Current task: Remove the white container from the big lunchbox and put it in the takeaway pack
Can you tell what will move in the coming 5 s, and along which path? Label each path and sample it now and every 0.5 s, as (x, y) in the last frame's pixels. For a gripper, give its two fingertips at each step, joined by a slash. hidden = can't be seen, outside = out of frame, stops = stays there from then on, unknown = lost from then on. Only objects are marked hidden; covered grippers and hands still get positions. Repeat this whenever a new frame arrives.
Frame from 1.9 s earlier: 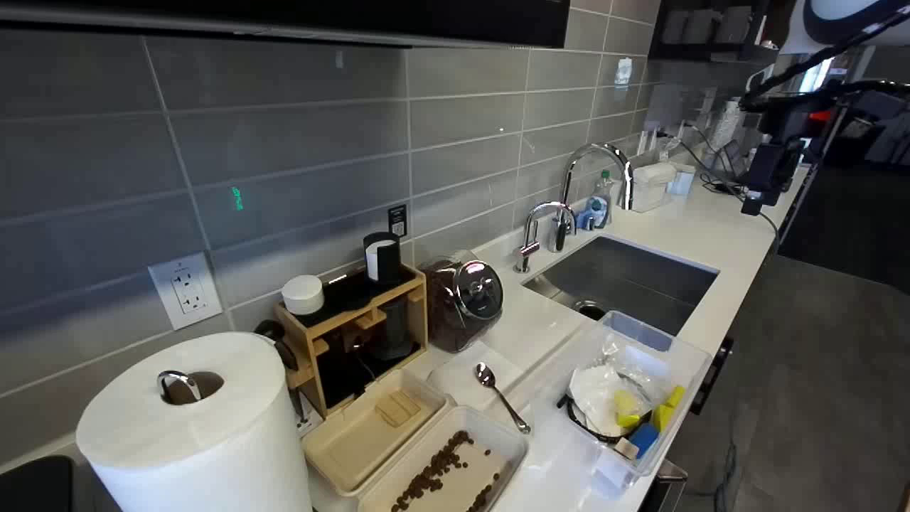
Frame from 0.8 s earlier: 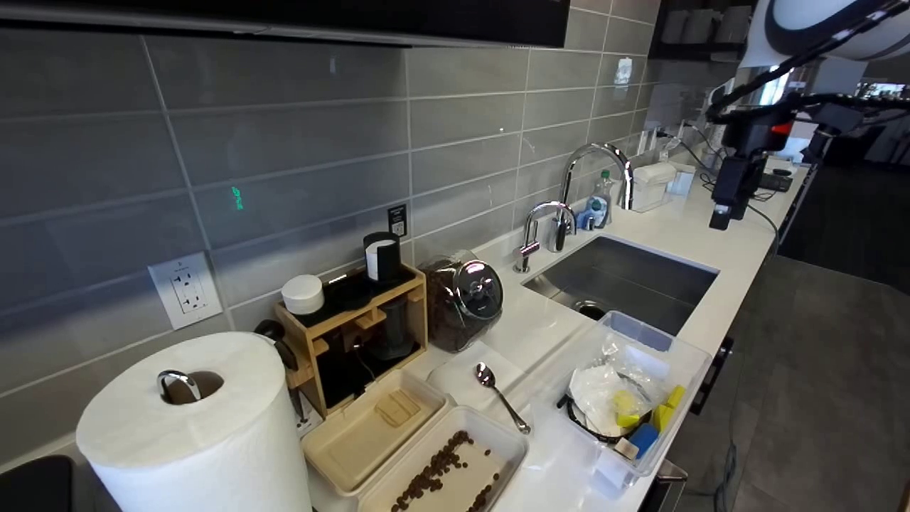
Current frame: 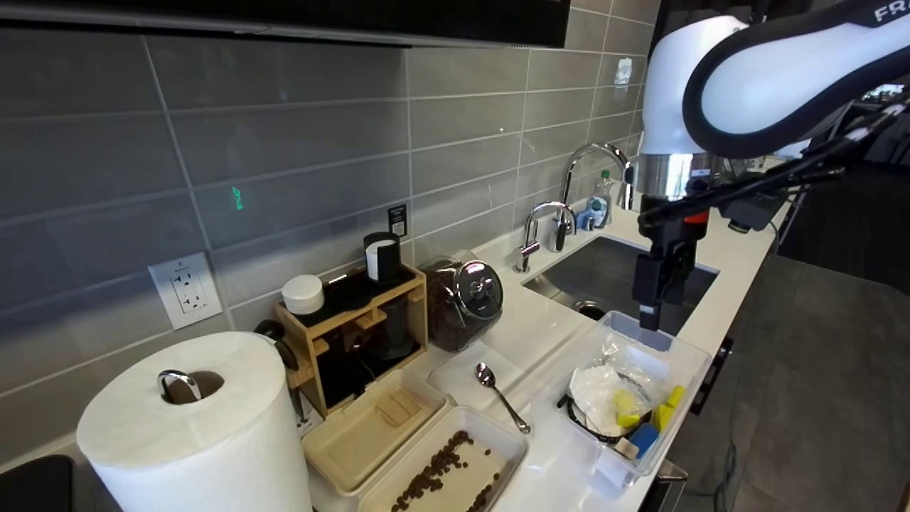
gripper: (673, 303)/(652, 327) (661, 314)/(637, 338) (638, 320)/(610, 342) (629, 366)/(601, 391) (632, 401)/(607, 425) (631, 437)/(612, 455) (623, 441)/(602, 460) (615, 442)/(595, 458) (611, 441)/(591, 452) (616, 446)/(594, 455) (616, 456)/(593, 464)

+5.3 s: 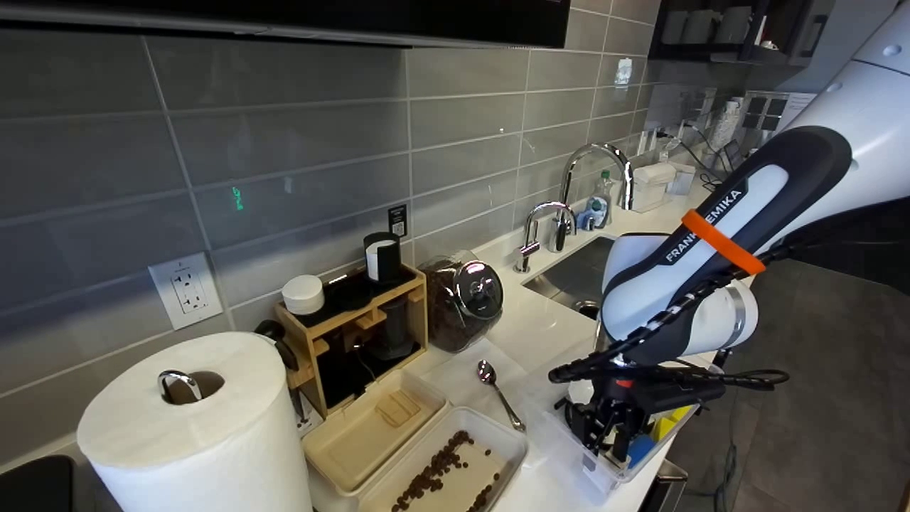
small white container: (600, 474) (598, 472) (596, 471) (593, 451) (590, 432) (584, 389) (556, 376) (497, 429) (446, 487) hidden hidden
gripper: (618, 458)/(590, 466) (609, 464)/(590, 469) (616, 472)/(592, 478) (617, 478)/(596, 482) (607, 449)/(588, 452) (594, 391)/(576, 393) (573, 360)/(560, 366) (511, 423)/(501, 438) (455, 481)/(443, 502) (436, 505)/outside outside

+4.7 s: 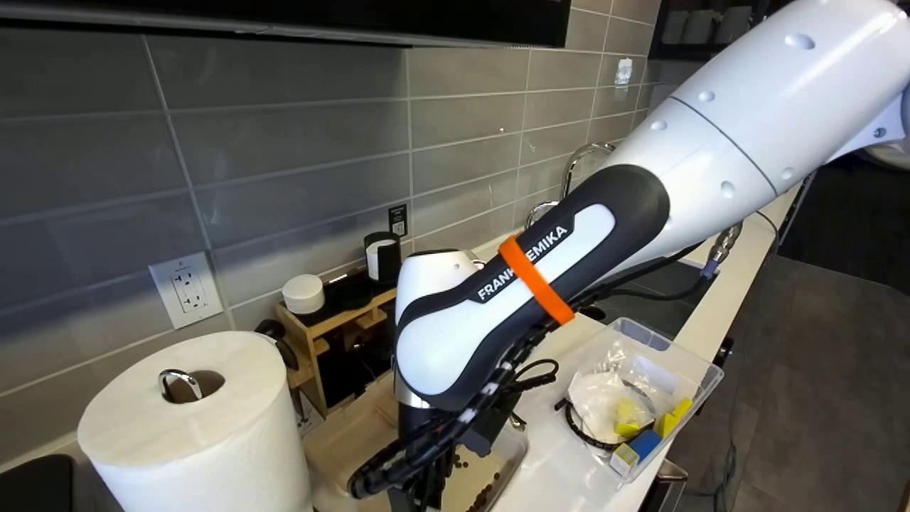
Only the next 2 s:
gripper: outside (435, 504)/outside (474, 436)/(444, 476) (533, 393)/(518, 427) (608, 335)/(603, 366)

